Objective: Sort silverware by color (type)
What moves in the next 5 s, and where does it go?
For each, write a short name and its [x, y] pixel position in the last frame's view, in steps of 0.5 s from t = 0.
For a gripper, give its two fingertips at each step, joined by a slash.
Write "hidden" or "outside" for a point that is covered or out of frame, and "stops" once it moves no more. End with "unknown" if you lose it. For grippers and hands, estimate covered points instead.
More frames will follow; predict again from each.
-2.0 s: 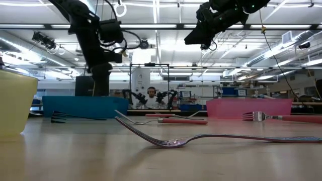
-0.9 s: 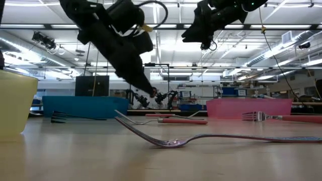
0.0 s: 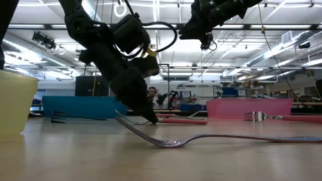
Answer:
pink-handled fork: [162, 120] [162, 120] [148, 104] [112, 48] [24, 20] hidden hidden hidden hidden hidden hidden
robot's left gripper: [156, 124]/[157, 124] [157, 128]/[157, 128] [145, 104]/[145, 103] [108, 49]/[107, 48] outside outside outside outside [30, 56]/[16, 42] [90, 70]/[87, 67] [98, 77]/[98, 76]
robot's right gripper: [179, 32]/[180, 37] [181, 35]/[182, 40] [182, 36]/[183, 41] [183, 39]/[184, 44] [186, 42]/[187, 46] [185, 40]/[186, 45] [185, 39]/[186, 44] [183, 37]/[184, 42] [166, 46]/[166, 50] [167, 46]/[167, 51] [187, 35]/[188, 37]

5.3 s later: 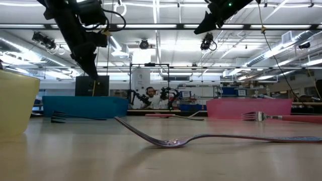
black fork: [80, 117] [80, 117] [80, 117] [80, 117] [80, 117] [80, 117] [80, 117] [86, 111] [95, 103] [121, 85] [155, 65]
robot's left gripper: [96, 79]/[97, 79] [91, 85]/[92, 84] [90, 94]/[91, 91] [90, 96]/[90, 93] [88, 96]/[88, 92] [80, 110]/[80, 107] [73, 122]/[73, 121] [73, 122]/[73, 122] [85, 108]/[85, 108] [129, 81]/[129, 81] [167, 51]/[167, 51]
robot's right gripper: [195, 33]/[196, 34] [201, 43]/[203, 43] [200, 53]/[202, 53] [203, 56]/[205, 56] [203, 57]/[206, 57] [200, 54]/[202, 54] [199, 53]/[201, 53] [199, 53]/[201, 53] [199, 53]/[201, 54] [199, 54]/[200, 55] [190, 40]/[190, 44]

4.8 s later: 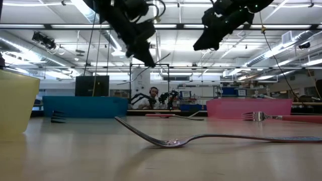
black fork: [143, 70] [167, 59] [171, 55] [172, 55] [178, 60] [210, 73] [238, 85] [249, 95] hidden hidden hidden
robot's left gripper: [154, 66]/[154, 66] [175, 49]/[176, 49] [178, 44]/[178, 44] [179, 41]/[179, 41] [179, 44]/[179, 44] [171, 54]/[173, 54] [156, 59]/[157, 60] [135, 67]/[136, 67] [133, 62]/[134, 63] [134, 62]/[134, 63] [141, 72]/[142, 72]
robot's right gripper: [193, 46]/[194, 49] [183, 34]/[184, 37] [180, 30]/[181, 33] [177, 35]/[178, 36] [180, 39]/[180, 39] [205, 57]/[205, 57] [229, 71]/[229, 71] [237, 89]/[237, 88] [237, 97]/[237, 95] [230, 95]/[231, 92] [228, 85]/[230, 83]

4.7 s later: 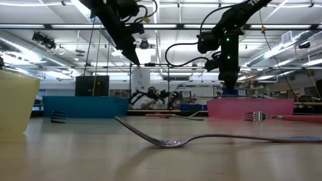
robot's left gripper: [138, 65]/[139, 65] [144, 74]/[145, 74] [146, 74]/[145, 75] [143, 72]/[140, 70] [134, 61]/[129, 57] [125, 48]/[119, 41] [139, 42]/[134, 34] [141, 48]/[140, 41] [144, 44]/[143, 36] [149, 42]/[149, 33] [150, 43]/[149, 35]
robot's right gripper: [230, 92]/[230, 90] [229, 77]/[231, 78] [254, 65]/[256, 68] [297, 50]/[296, 55] outside outside [248, 73]/[236, 82] [205, 69]/[196, 75] [220, 111]/[206, 111] [222, 147]/[212, 142] [213, 143]/[212, 143]

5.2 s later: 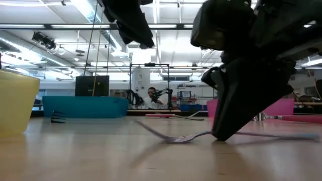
iridescent metal fork: [226, 134] [216, 69] [220, 21] [217, 18] [208, 17] [206, 17] [204, 17] [193, 27] [166, 45] [139, 64] [117, 76]
robot's left gripper: [152, 45]/[151, 39] [151, 60]/[150, 57] [174, 50]/[175, 48] [187, 18]/[189, 14] [188, 14]/[190, 10] [188, 9]/[190, 5] [187, 8]/[187, 8] [183, 15]/[183, 15] [160, 40]/[160, 40] [126, 60]/[126, 60] [126, 58]/[126, 58]
robot's right gripper: [215, 128]/[214, 128] [210, 67]/[210, 67] [213, 22]/[213, 22] [210, 21]/[211, 20] [202, 17]/[202, 17] [200, 17]/[201, 17] [198, 17]/[198, 17] [196, 20]/[197, 20] [199, 27]/[202, 26] [206, 40]/[209, 39] [214, 50]/[217, 48]

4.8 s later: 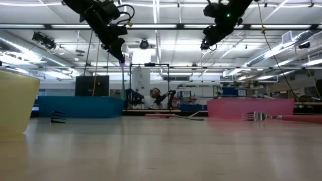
iridescent metal fork: [123, 75] [107, 77] [92, 79] [83, 89] hidden hidden hidden hidden hidden hidden hidden
robot's left gripper: [124, 61]/[124, 61] [121, 56]/[121, 56] [96, 69]/[96, 69] [88, 84]/[88, 84] [89, 87]/[89, 88] [104, 86]/[104, 87] [121, 82]/[121, 83] [125, 81]/[125, 82] stops
robot's right gripper: [211, 46]/[214, 44] [215, 53]/[218, 52] [213, 55]/[216, 54] [209, 55]/[212, 55] [209, 55]/[212, 55] [186, 59]/[188, 59] [179, 84]/[180, 84] [178, 102]/[178, 103] [177, 111]/[177, 111] [178, 117]/[179, 117] [180, 117]/[180, 117]

